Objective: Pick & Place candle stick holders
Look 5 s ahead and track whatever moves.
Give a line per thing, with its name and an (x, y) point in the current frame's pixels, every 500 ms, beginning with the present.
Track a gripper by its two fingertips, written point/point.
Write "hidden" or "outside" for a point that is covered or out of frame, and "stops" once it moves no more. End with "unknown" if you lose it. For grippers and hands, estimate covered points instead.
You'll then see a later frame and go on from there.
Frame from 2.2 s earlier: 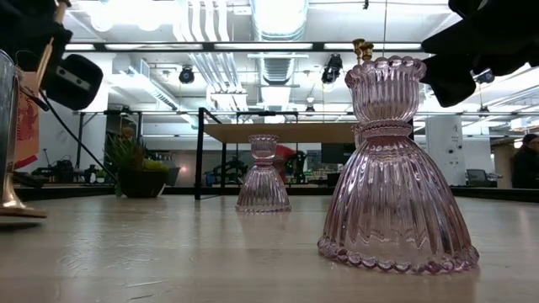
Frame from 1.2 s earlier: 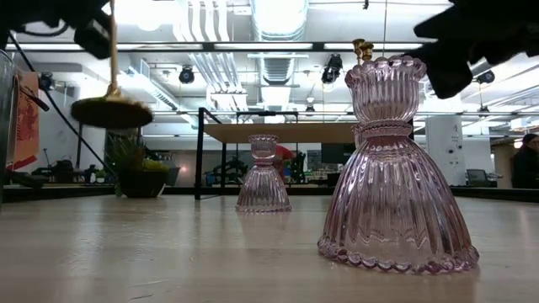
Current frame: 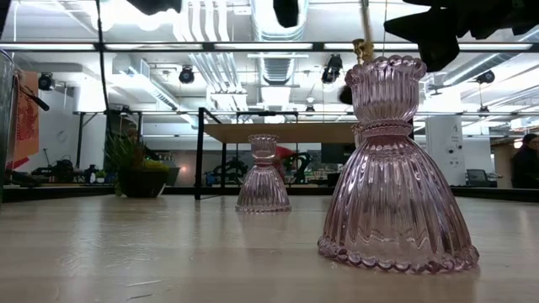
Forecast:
tall brass candlestick holder: (367, 35) (382, 37) (397, 39) (408, 40) (403, 40) (398, 39) (400, 50) (390, 57) (382, 63) (378, 64) (377, 66)
robot's left gripper: outside outside outside outside outside (386, 8)/outside (371, 20)/(392, 2) stops
robot's right gripper: (402, 1)/(386, 27) (403, 5)/(387, 30) (396, 14)/(389, 25) (393, 21)/(392, 22) (390, 25)/(389, 25) (388, 28)/(388, 28) (393, 50)/(393, 50) (383, 61)/(383, 61) (376, 74)/(377, 74) (375, 81)/(375, 81) (373, 82)/(374, 83)

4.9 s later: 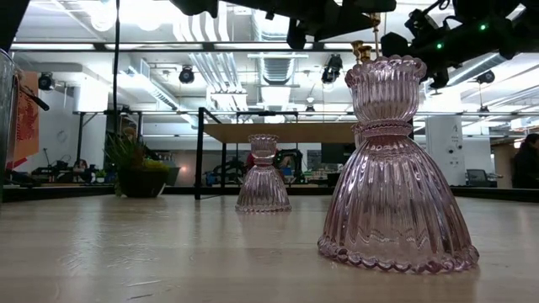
robot's left gripper: (371, 20)/(392, 2) (371, 21)/(392, 4) (371, 25)/(392, 8) (371, 28)/(391, 12) (371, 27)/(391, 12) (371, 28)/(391, 12) (374, 28)/(394, 12) (383, 25)/(398, 9) outside outside (205, 7)/(204, 5)
robot's right gripper: (375, 81)/(375, 81) (370, 92)/(374, 92) (368, 89)/(376, 91) (373, 84)/(383, 88) (381, 72)/(388, 79) (387, 71)/(392, 80) (409, 72)/(406, 85) (427, 56)/(425, 58) (421, 58)/(421, 58) (419, 64)/(419, 64) (414, 74)/(414, 74)

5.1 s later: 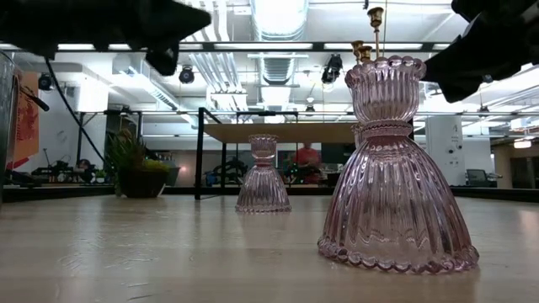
pink ribbed glass candle holder: (371, 173) (371, 173) (371, 173) (370, 173) (368, 173) (368, 173) (371, 171) (372, 167) (372, 162) (371, 146) (367, 119)
robot's left gripper: (211, 10)/(211, 8) (305, 32)/(306, 18) (381, 81)/(388, 73) (365, 124)/(372, 129) (365, 132)/(367, 134) (366, 130)/(366, 131) (365, 123)/(366, 123) (365, 116)/(366, 116) (365, 111)/(367, 111) (362, 109)/(364, 109) (356, 64)/(358, 63)
robot's right gripper: (414, 74)/(414, 74) (414, 83)/(414, 83) (425, 61)/(425, 61) (425, 63)/(425, 63) (425, 65)/(425, 65) (426, 67)/(426, 67) (427, 29)/(427, 29) (450, 32)/(450, 32) (462, 69)/(462, 69) (454, 62)/(454, 62) (454, 66)/(454, 66)

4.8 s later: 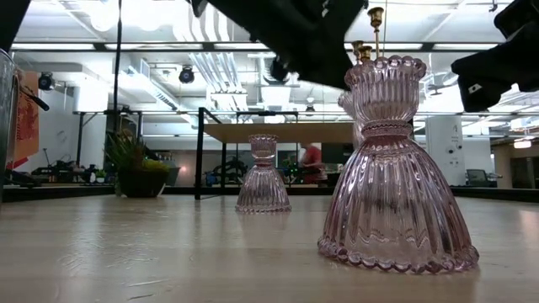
pink ribbed glass candle holder: (371, 132) (361, 98) (351, 65) (338, 49) (329, 52) (320, 56) (315, 70) (315, 85) (327, 98) (327, 108) (332, 107)
robot's left gripper: (360, 85)/(361, 85) (350, 48)/(351, 47) (336, 22)/(337, 21) (322, 10)/(324, 9) (315, 18)/(316, 17) (312, 21)/(313, 20) (304, 37)/(305, 37) (311, 57)/(312, 58) (329, 74)/(330, 75) (328, 86)/(329, 87) (332, 84)/(333, 86)
robot's right gripper: (454, 66)/(454, 66) (452, 66)/(452, 66) (452, 61)/(452, 61) (453, 63)/(453, 63) (453, 66)/(453, 66) (453, 66)/(452, 66) (452, 67)/(452, 67) (449, 68)/(449, 68) (450, 74)/(450, 74) stops

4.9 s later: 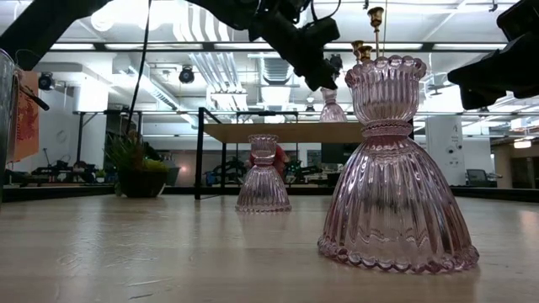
robot's left gripper: (332, 84)/(334, 85) (333, 86)/(334, 87) (337, 90)/(338, 92) (336, 89)/(338, 90) (332, 77)/(334, 77) (323, 77)/(327, 78) (303, 69)/(313, 72) (252, 81)/(261, 78) (225, 131)/(234, 123) (229, 147)/(241, 142) (244, 162)/(260, 158)
robot's right gripper: (450, 76)/(450, 76) (450, 76)/(450, 76) (450, 77)/(450, 77) (450, 77)/(450, 77) (451, 82)/(451, 82) stops

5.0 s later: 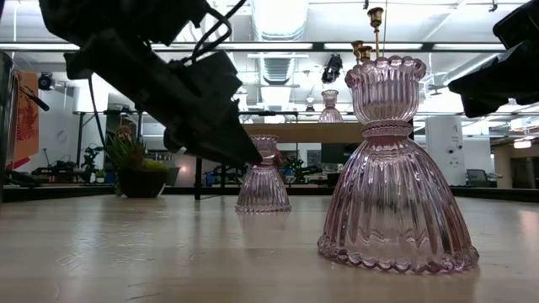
pink ribbed glass candle holder: (264, 174) (264, 174) (264, 174) (264, 173) (273, 161) (307, 122) (313, 85) (296, 84) (297, 94) (302, 104) (307, 114)
robot's left gripper: (244, 162)/(260, 158) (250, 158)/(268, 153) (260, 154)/(278, 149) (264, 156)/(276, 153) (269, 148)/(280, 145) (300, 110)/(312, 102) (312, 68)/(323, 64) (287, 71)/(297, 68) (290, 98)/(299, 96) (303, 107)/(312, 104) (305, 107)/(315, 103)

